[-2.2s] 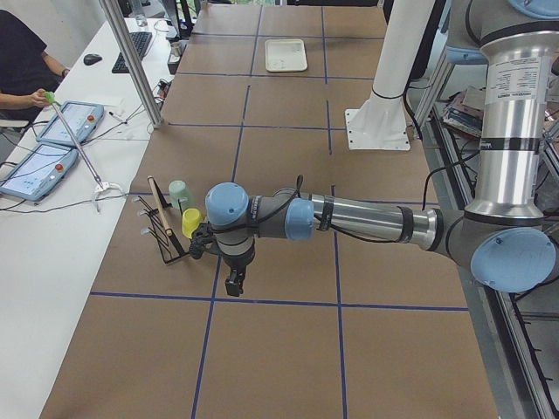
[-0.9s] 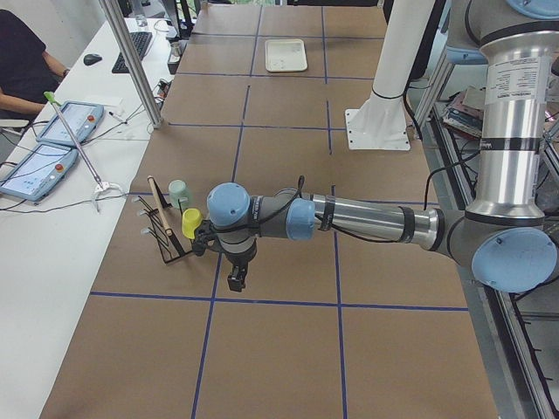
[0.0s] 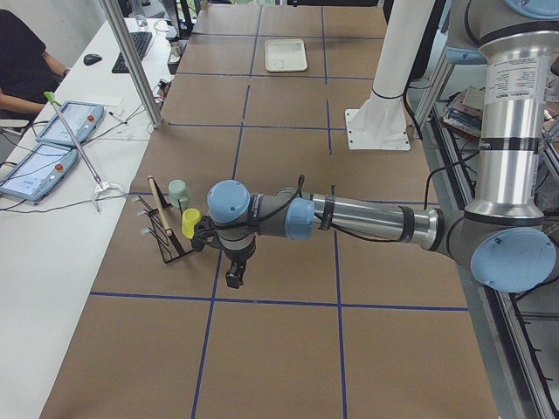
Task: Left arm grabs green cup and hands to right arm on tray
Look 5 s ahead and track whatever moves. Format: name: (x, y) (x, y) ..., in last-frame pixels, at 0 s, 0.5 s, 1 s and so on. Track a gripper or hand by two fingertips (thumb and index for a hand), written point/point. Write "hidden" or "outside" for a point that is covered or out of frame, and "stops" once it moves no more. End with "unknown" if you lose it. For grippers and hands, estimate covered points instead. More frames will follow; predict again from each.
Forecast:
robot's left gripper: (239, 283)/(249, 254) (242, 268)/(252, 239) (227, 222)/(232, 196) (205, 196)/(209, 174) (189, 188)/(193, 168) (178, 190)/(183, 171) (178, 195)/(182, 176) (179, 197)/(183, 179) stops

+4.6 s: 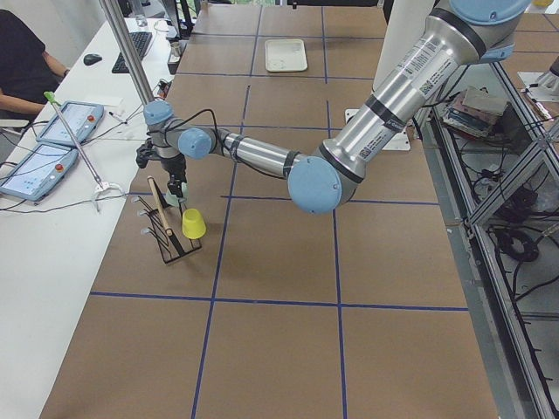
pale green cup: (176, 193) (174, 191) (175, 183) (179, 169) (196, 154) (225, 138) hidden hidden hidden hidden hidden
robot's left gripper: (181, 197)/(184, 184) (178, 195)/(182, 182) (180, 189)/(184, 175) (185, 173)/(189, 159) (197, 159)/(200, 145) (228, 142)/(231, 128) (251, 123)/(254, 108) (263, 109)/(265, 93) (267, 103)/(268, 87) (274, 95)/(274, 79) (286, 85)/(284, 69)
robot's right gripper: (294, 10)/(291, 5) (295, 11)/(291, 5) (295, 12)/(292, 6) (295, 13)/(292, 7) (292, 17)/(288, 13) (279, 26)/(275, 23) (276, 37)/(272, 36) (279, 43)/(275, 45) (281, 48)/(278, 54) (281, 45)/(279, 54) (284, 37)/(283, 50)

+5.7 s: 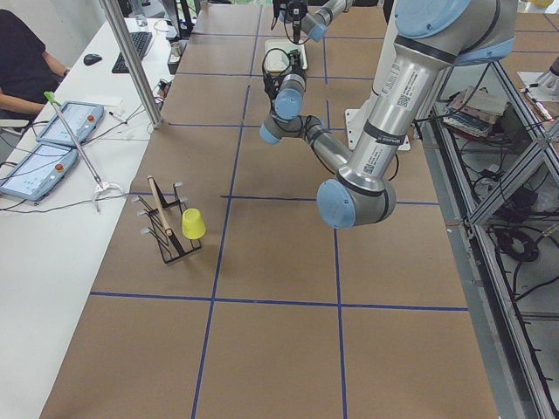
pale green cup: (294, 58) (299, 53) (303, 49) (306, 47) (310, 46) (313, 45) (301, 45) (290, 45) (280, 44) (283, 42) (286, 40)
robot's left gripper: (301, 70)/(297, 54) (308, 65)/(304, 50) (314, 63)/(309, 48) (318, 60)/(313, 46) (319, 59)/(314, 45) (319, 59)/(314, 45) (318, 64)/(312, 43) (302, 73)/(295, 51) (271, 94)/(264, 70) (240, 125)/(236, 101) (226, 142)/(223, 119)
robot's right gripper: (296, 21)/(296, 42) (301, 21)/(301, 43) (304, 22)/(304, 44) (307, 24)/(307, 46) (313, 30)/(312, 43) (314, 37)/(314, 38) (314, 37)/(314, 37) (302, 33)/(302, 34) (277, 37)/(277, 37) (279, 34)/(279, 34) (286, 36)/(286, 36)

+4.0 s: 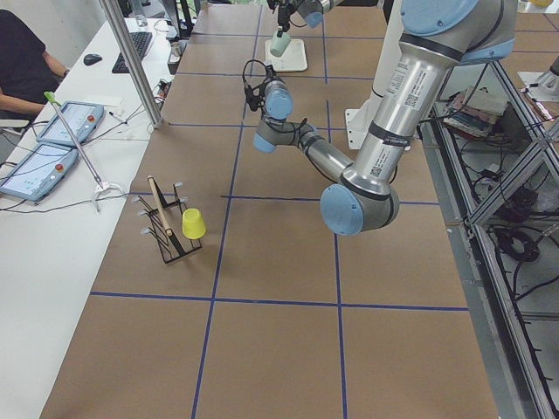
robot's left gripper: (273, 92)/(266, 69) (242, 123)/(236, 99) (226, 141)/(224, 118) (225, 147)/(222, 124) (225, 149)/(223, 126) (225, 149)/(223, 126) (226, 151)/(223, 128) (226, 186)/(227, 164) (215, 237)/(225, 213) (218, 274)/(232, 248) (238, 283)/(250, 255)
robot's right gripper: (278, 37)/(278, 37) (278, 34)/(278, 34) (286, 36)/(286, 36) (288, 41)/(288, 41) (288, 46)/(288, 46) (284, 49)/(284, 49) (281, 46)/(281, 42) (277, 23)/(277, 17) (282, 15)/(282, 9) (287, 13)/(287, 8) (292, 11)/(292, 5)

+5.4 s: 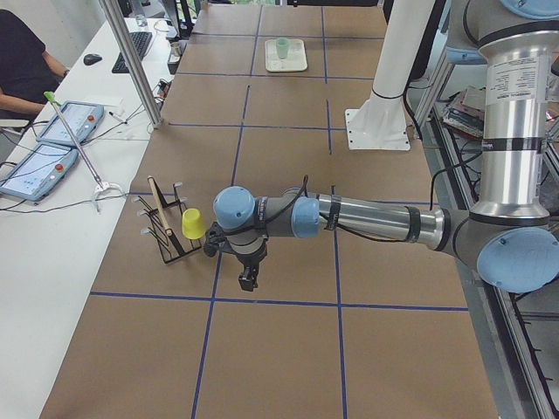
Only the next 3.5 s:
human hand on the left: outside outside outside (59, 79)/(64, 81) (60, 69)/(66, 73) (58, 60)/(66, 66) (51, 55)/(59, 63) (48, 54)/(55, 62)
robot's left gripper: (252, 284)/(261, 255) (261, 285)/(269, 255) (275, 285)/(282, 255) (281, 288)/(287, 258) (280, 289)/(287, 259) (279, 290)/(286, 260) (281, 295)/(286, 265) (277, 295)/(282, 264)

